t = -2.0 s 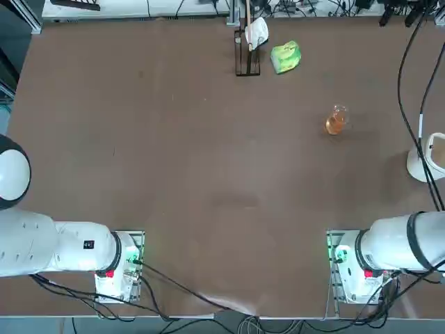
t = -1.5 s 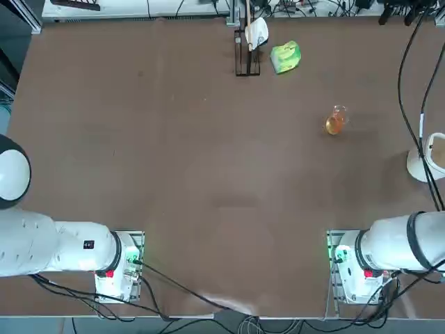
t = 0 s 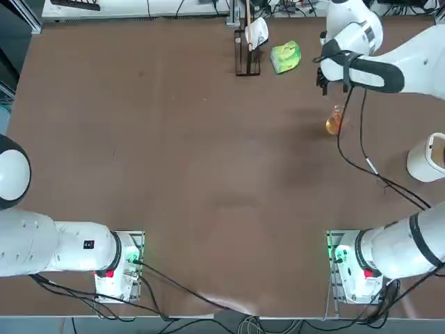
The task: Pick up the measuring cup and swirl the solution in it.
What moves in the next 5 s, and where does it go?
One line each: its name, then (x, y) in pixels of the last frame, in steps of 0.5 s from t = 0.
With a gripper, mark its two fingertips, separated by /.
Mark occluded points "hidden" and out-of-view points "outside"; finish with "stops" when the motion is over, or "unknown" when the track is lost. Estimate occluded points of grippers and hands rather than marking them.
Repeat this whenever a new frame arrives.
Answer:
right gripper: (325, 95)/(346, 93) (323, 100)/(342, 101) (324, 104)/(341, 107) (326, 106)/(341, 109) (328, 108)/(341, 110) (329, 109)/(340, 111) (332, 107)/(337, 109) (332, 104)/(337, 105) (332, 103)/(337, 104) (335, 108)/(340, 109) (339, 111)/(343, 112)

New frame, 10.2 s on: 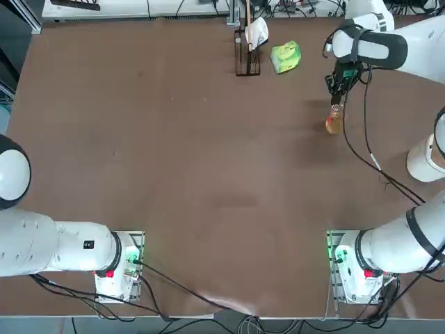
small red stirring spoon: (332, 113) (339, 116) (340, 116) (335, 116) (332, 116) (334, 121) (338, 118) (342, 115) (341, 115) (338, 114) (337, 114)
right gripper: (333, 104)/(337, 105) (340, 109)/(345, 109) (342, 110)/(346, 110) (337, 108)/(341, 108) (333, 108)/(338, 108) (334, 113)/(339, 113) (338, 110)/(342, 110) (341, 108)/(346, 108) (339, 108)/(349, 106) (332, 106)/(349, 102) (332, 93)/(353, 89)

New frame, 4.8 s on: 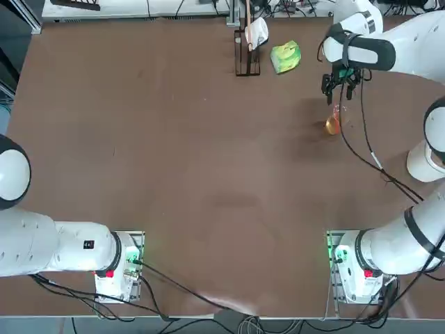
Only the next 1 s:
right gripper: (329, 104)/(349, 100) (336, 82)/(357, 78) (343, 59)/(365, 55)

